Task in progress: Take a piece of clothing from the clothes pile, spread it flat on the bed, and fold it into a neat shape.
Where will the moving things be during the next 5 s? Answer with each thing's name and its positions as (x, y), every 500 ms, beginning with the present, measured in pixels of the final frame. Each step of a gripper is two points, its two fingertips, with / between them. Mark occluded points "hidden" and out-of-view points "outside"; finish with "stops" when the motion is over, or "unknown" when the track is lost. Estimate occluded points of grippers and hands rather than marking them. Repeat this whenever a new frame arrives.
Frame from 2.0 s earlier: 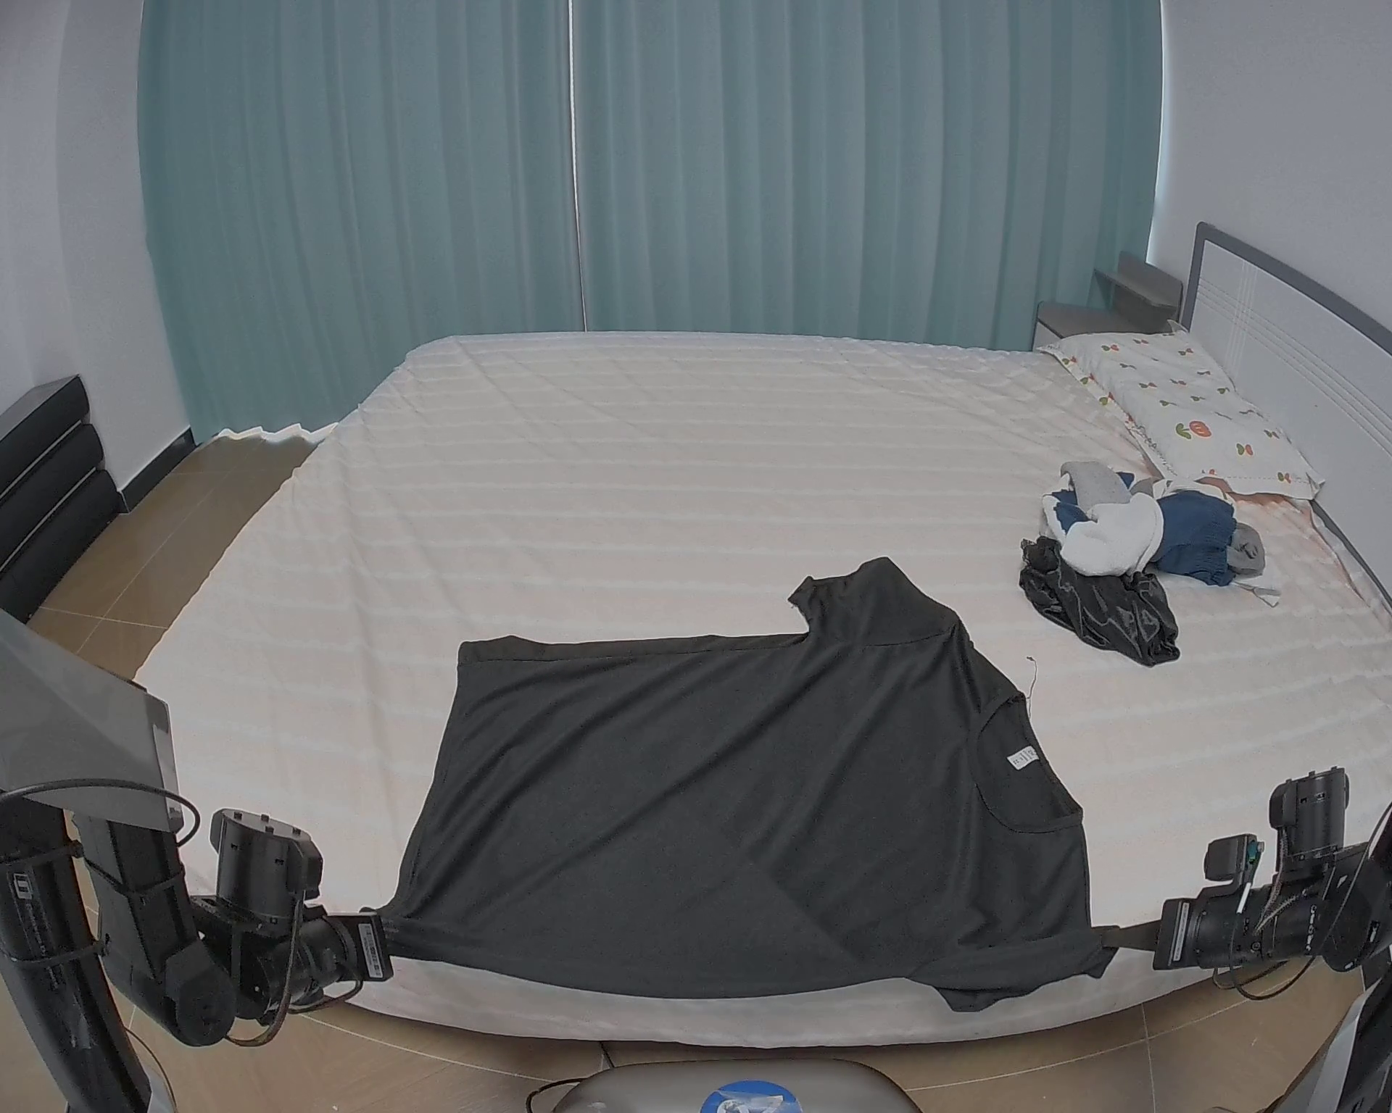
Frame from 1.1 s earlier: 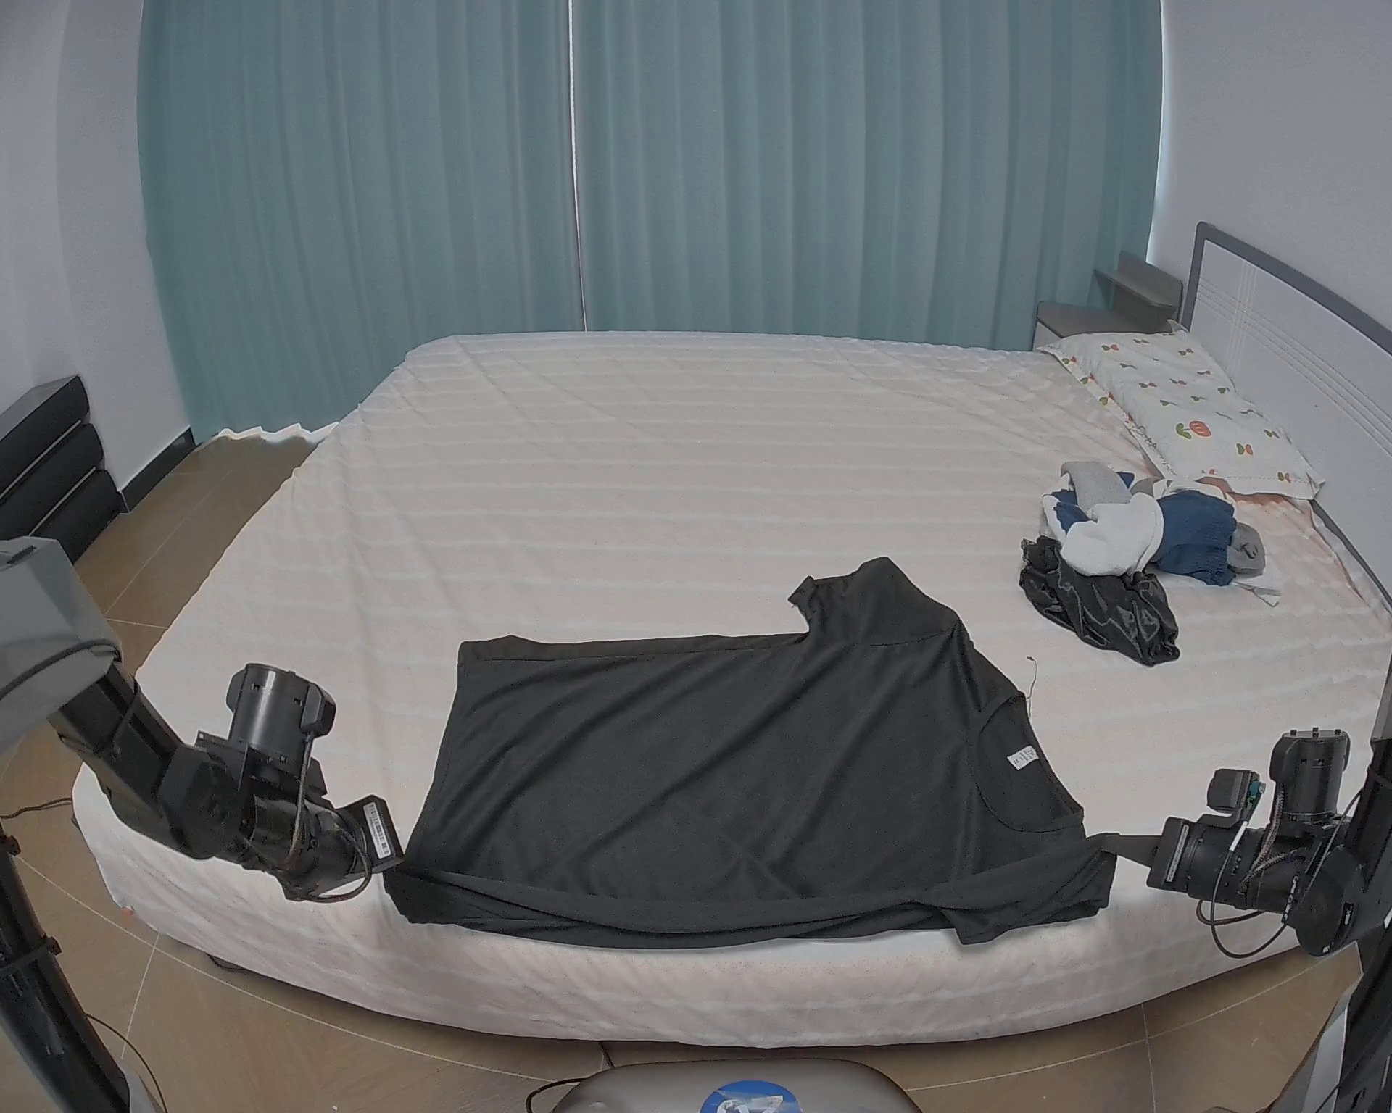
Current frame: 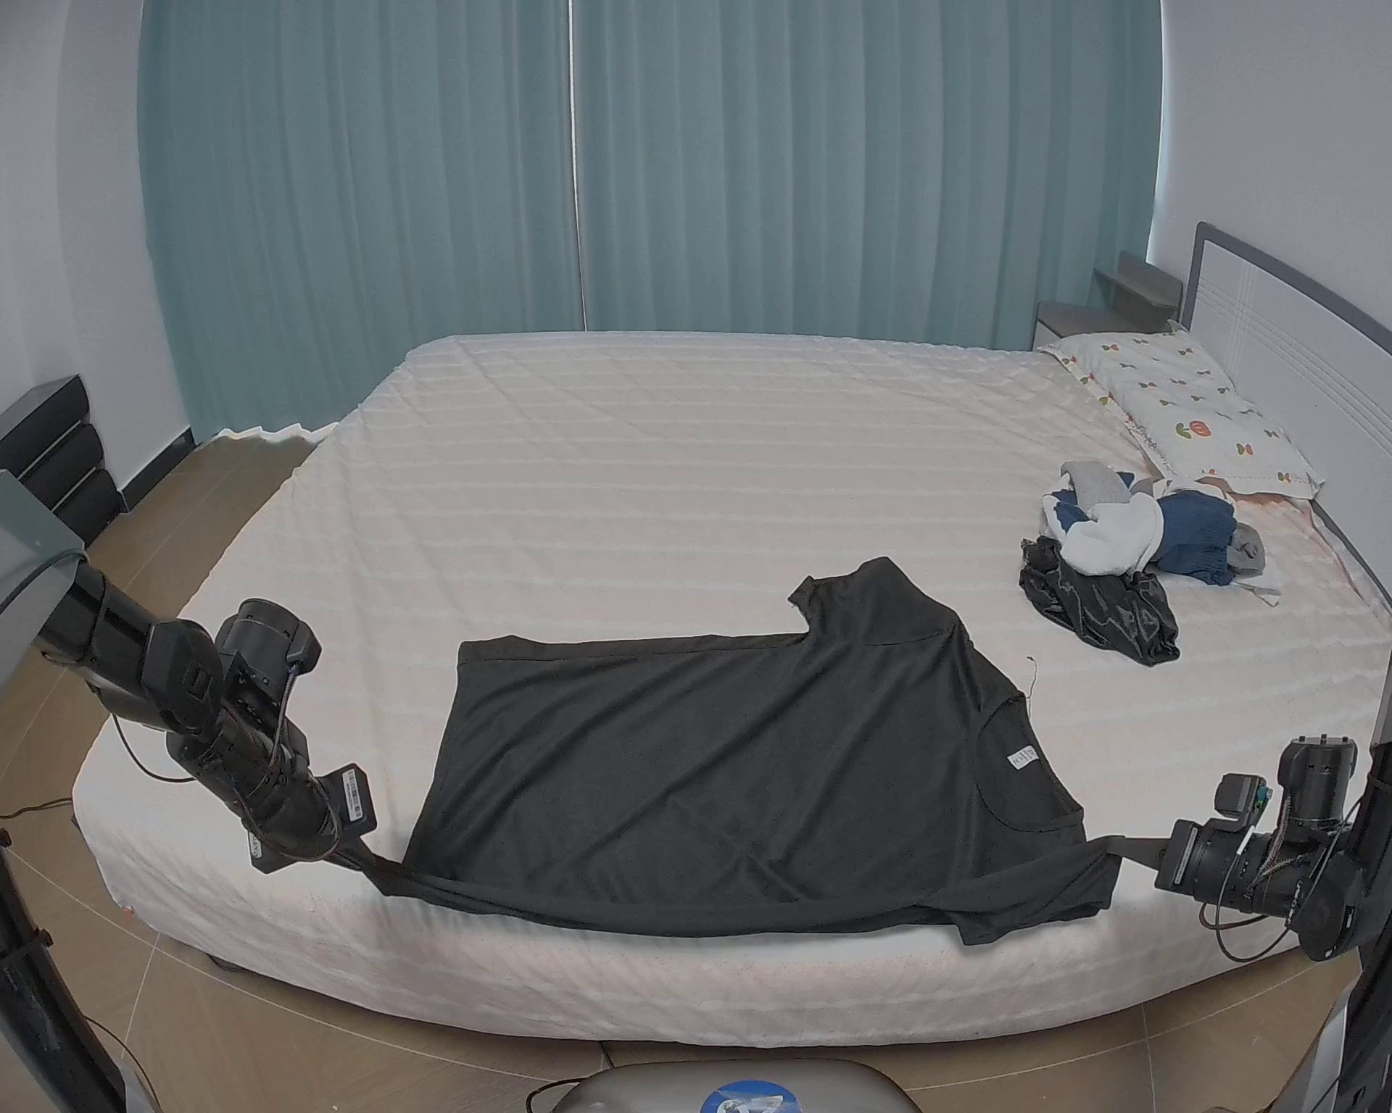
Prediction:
robot's left gripper: (367, 865)/(372, 862) (392, 793)/(397, 789) (417, 764)/(421, 760) (379, 767)/(383, 763) (362, 800)/(366, 796) (379, 754)/(383, 750) (414, 747)/(425, 734) (412, 775)/(471, 699) (438, 764)/(507, 714) (451, 801)/(521, 757) (433, 804)/(505, 763)
robot's right gripper: (1116, 838)/(1118, 839) (1101, 775)/(1104, 776) (1077, 768)/(1080, 769) (1093, 769)/(1095, 770) (1109, 781)/(1111, 783) (1088, 756)/(1090, 757) (1050, 763)/(1064, 771) (1037, 760)/(1075, 799) (1034, 772)/(1072, 810) (1029, 783)/(1067, 821) (1029, 784)/(1068, 821)

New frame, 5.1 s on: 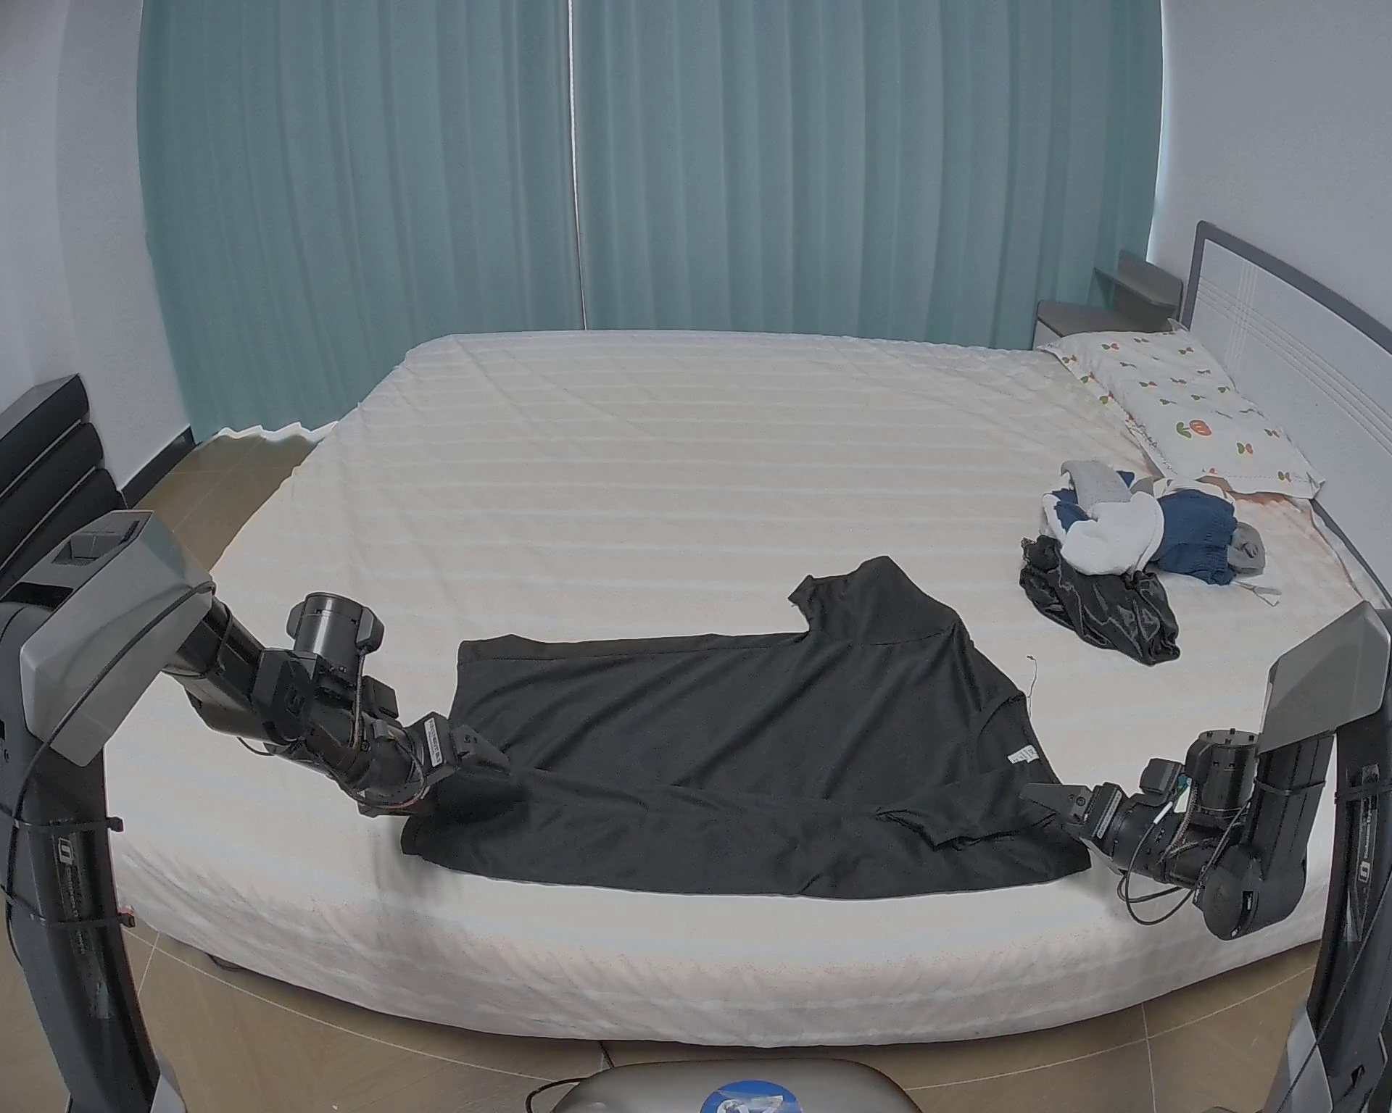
robot's left gripper: (433, 807)/(506, 766) (429, 805)/(505, 772) (431, 810)/(506, 777) (439, 797)/(511, 761) (441, 804)/(514, 770) (454, 810)/(518, 782) (472, 791)/(476, 789) (462, 788)/(467, 785) (460, 800)/(465, 797) stops
robot's right gripper: (1030, 784)/(1068, 821) (1030, 782)/(1068, 820) (1030, 782)/(1068, 819) (1036, 774)/(1074, 813) (1037, 774)/(1075, 813) (1036, 772)/(1074, 811) (1036, 773)/(1073, 812) (1042, 762)/(1080, 801) (1016, 747)/(1057, 780) (990, 727)/(1033, 759) (985, 739)/(1028, 768)

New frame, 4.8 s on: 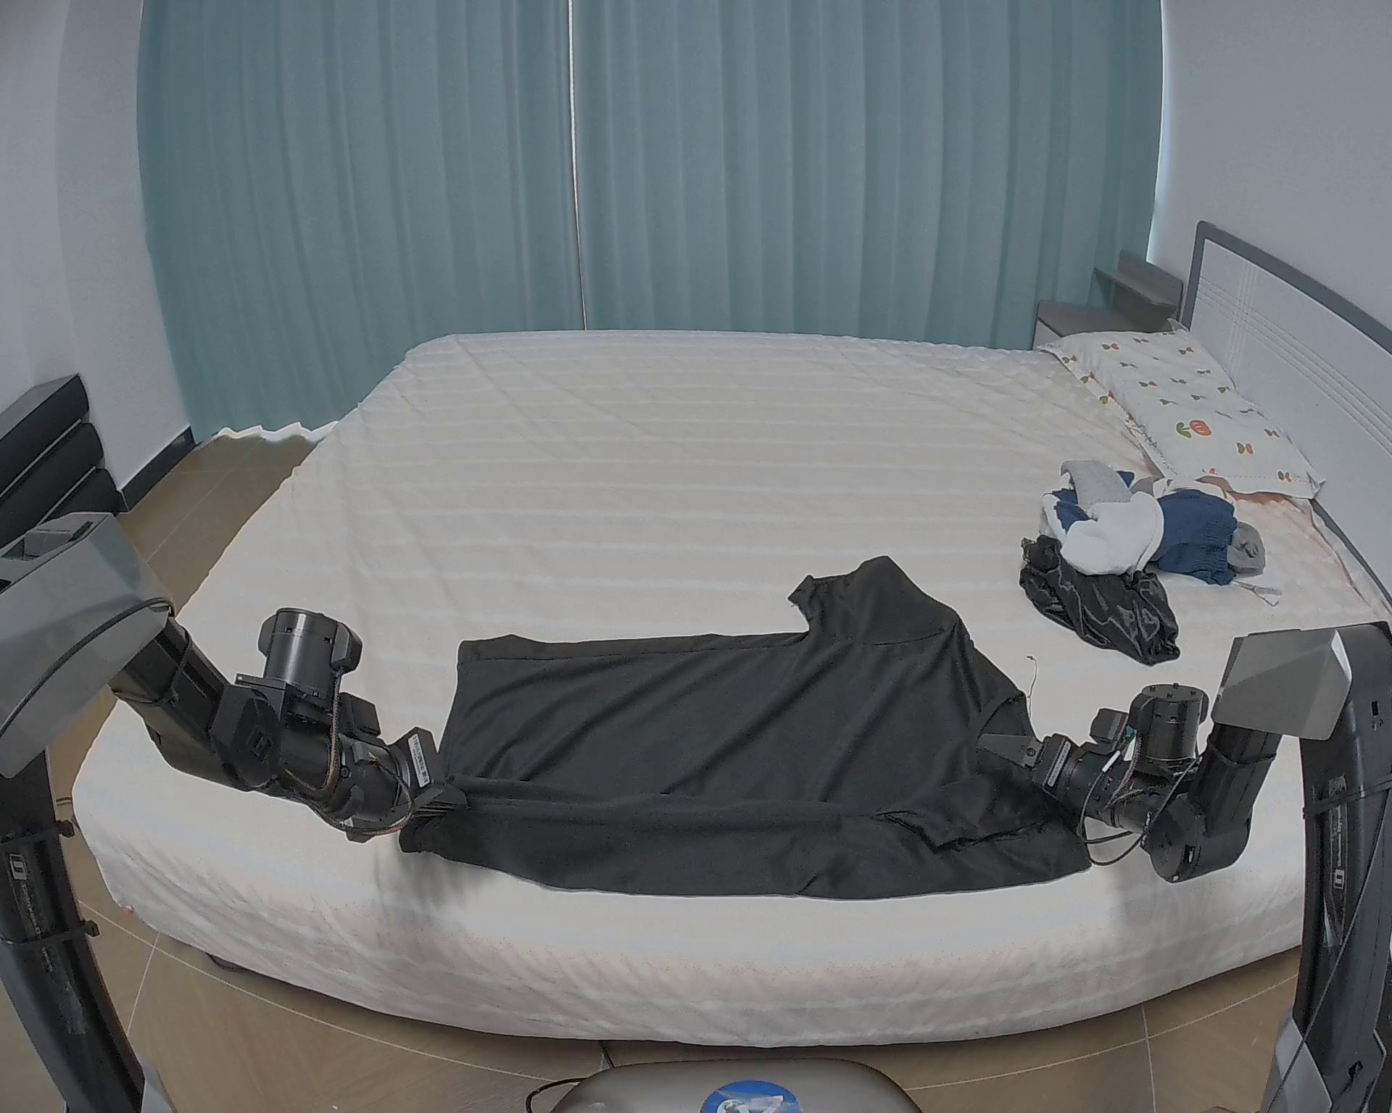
robot's left gripper: (461, 804)/(466, 801) (461, 801)/(466, 798) (460, 801)/(464, 798) (442, 807)/(447, 804) (423, 877)/(429, 874) (420, 884)/(425, 881) (438, 787)/(443, 782) (454, 772)/(458, 768) (465, 765)/(470, 762) (463, 771)/(477, 760) (425, 788)/(488, 721)
robot's right gripper: (987, 733)/(1030, 764) (1007, 759)/(1014, 763) (1036, 750)/(1038, 752) (1070, 749)/(1072, 751) (1086, 771)/(1088, 773) (1090, 754)/(1091, 756) (1065, 706)/(1067, 707) (1039, 712)/(1041, 714) (1037, 720)/(1039, 722) (1020, 719)/(1034, 731) (1044, 698)/(1079, 746)

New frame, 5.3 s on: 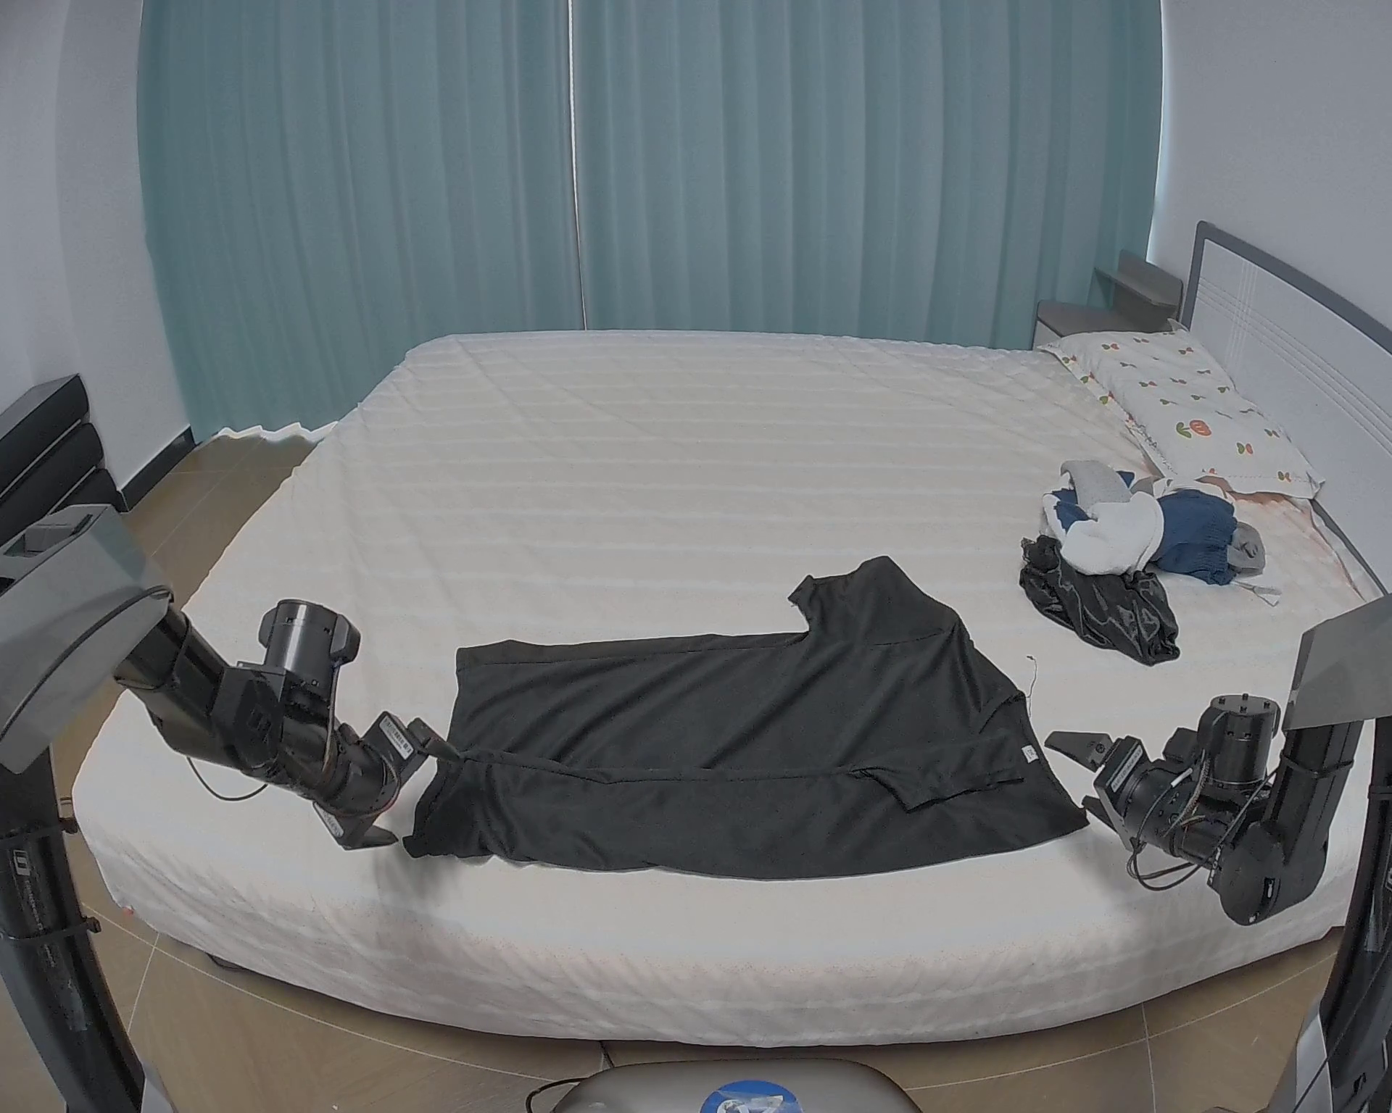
robot's left gripper: (398, 833)/(460, 759) (404, 861)/(471, 793) (424, 845)/(493, 783) (425, 837)/(429, 834) (408, 845)/(412, 842) (380, 851)/(443, 780) (445, 886)/(513, 814) (460, 874)/(534, 812) (484, 823)/(494, 814) (484, 826)/(488, 822) (481, 827)/(484, 823)
robot's right gripper: (1053, 733)/(1087, 792) (1046, 755)/(1076, 825) (1043, 771)/(1075, 841) (1043, 777)/(1075, 847) (1040, 786)/(1073, 855) (1037, 795)/(1071, 863) (1029, 804)/(1066, 871) (1026, 806)/(1064, 872) (1015, 809)/(1056, 874) (985, 781)/(1030, 841) (1006, 789)/(1019, 807)

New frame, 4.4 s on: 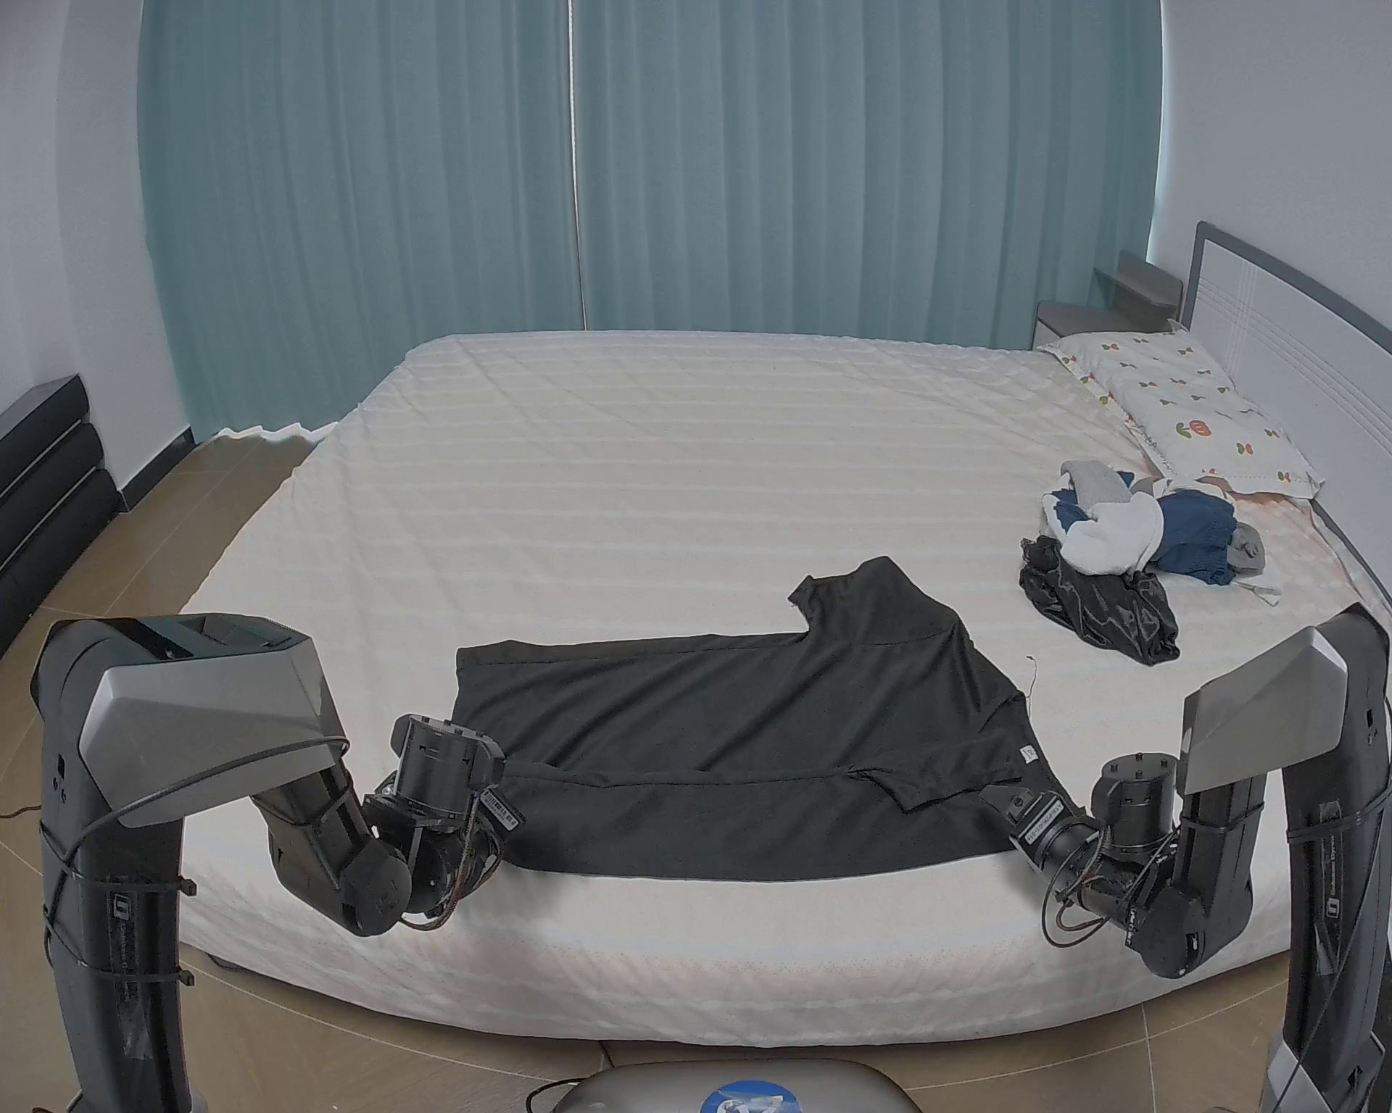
black T-shirt: (750, 748) (753, 753) (755, 758) (757, 763) (759, 783) stops
robot's left gripper: (484, 825)/(488, 821) (482, 827)/(485, 824) (473, 827)/(478, 824) (452, 855)/(456, 852) (441, 885)/(456, 876) (408, 902)/(481, 845) (392, 879)/(446, 804) (386, 844)/(436, 766) (398, 768)/(456, 702) (416, 805)/(483, 753) (416, 820)/(485, 772)
robot's right gripper: (990, 786)/(1034, 846) (996, 773)/(1027, 815) (1021, 811)/(1024, 815) (1042, 843)/(1045, 847) (1036, 868)/(1056, 886) (1043, 831)/(1097, 883) (1083, 789)/(1115, 856) (1070, 787)/(1102, 855) (1052, 796)/(1087, 862) stops

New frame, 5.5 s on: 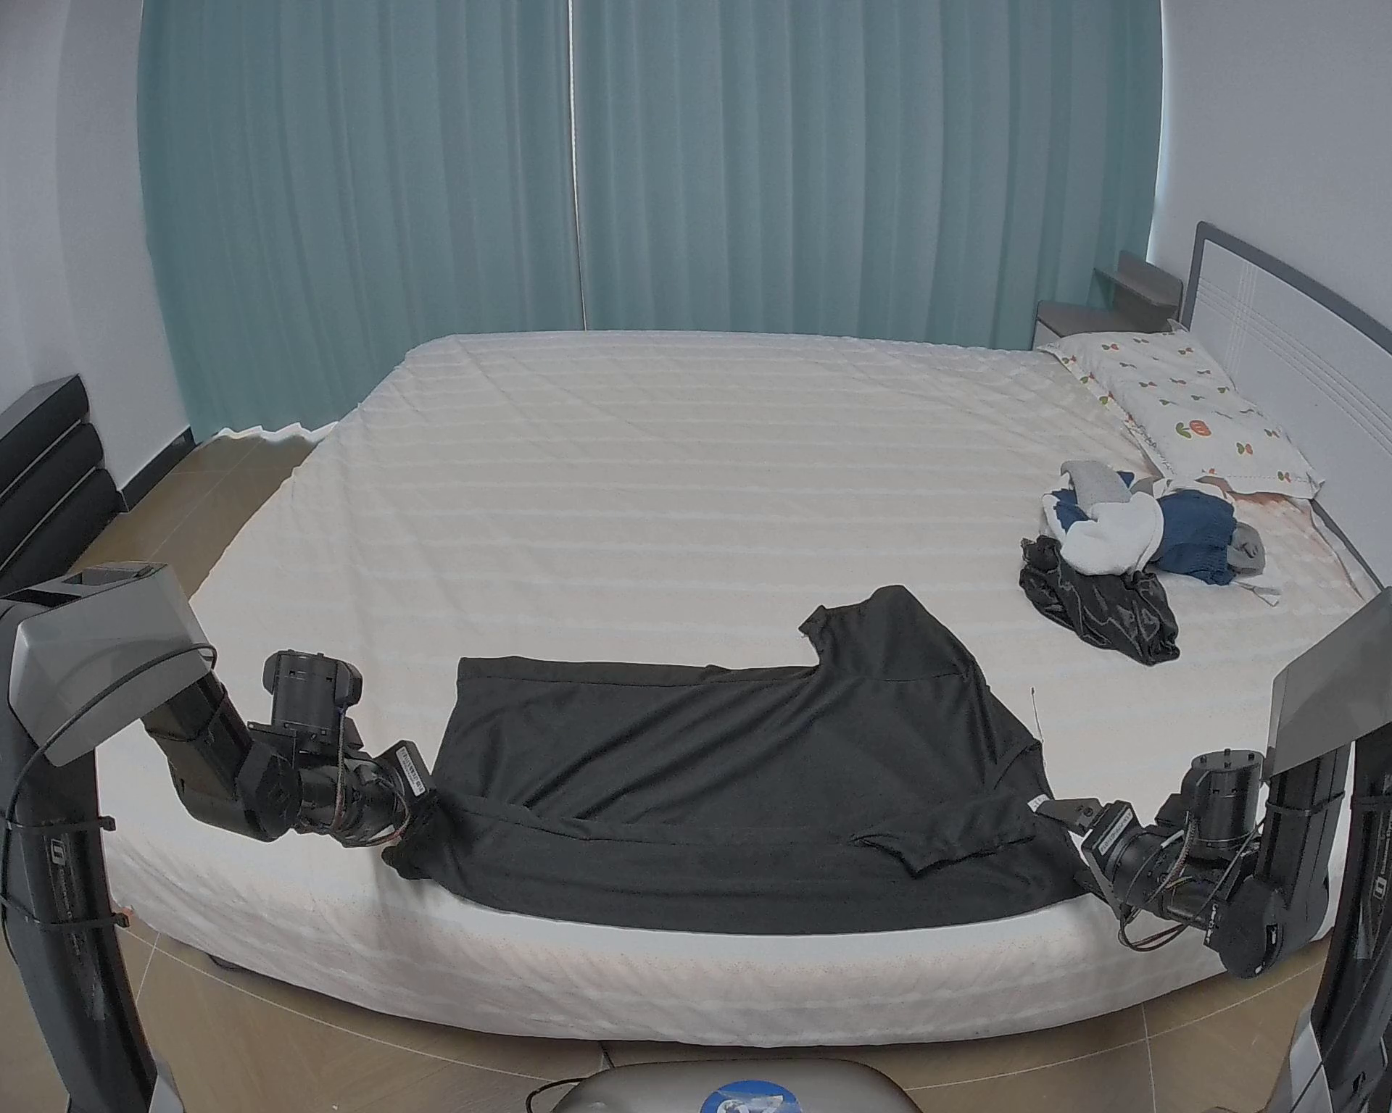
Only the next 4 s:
robot's left gripper: (430, 797)/(434, 794) (420, 800)/(424, 797) (420, 800)/(424, 797) (422, 803)/(426, 800) (422, 805)/(427, 802) (389, 829)/(456, 775) (383, 806)/(431, 735) stops
robot's right gripper: (1044, 802)/(1080, 867) (1049, 789)/(1085, 854) (1030, 762)/(1080, 803) (980, 765)/(1031, 795) (997, 767)/(1046, 799) (998, 771)/(1048, 804) (958, 783)/(1003, 845) (941, 797)/(993, 856) (970, 825)/(974, 829)

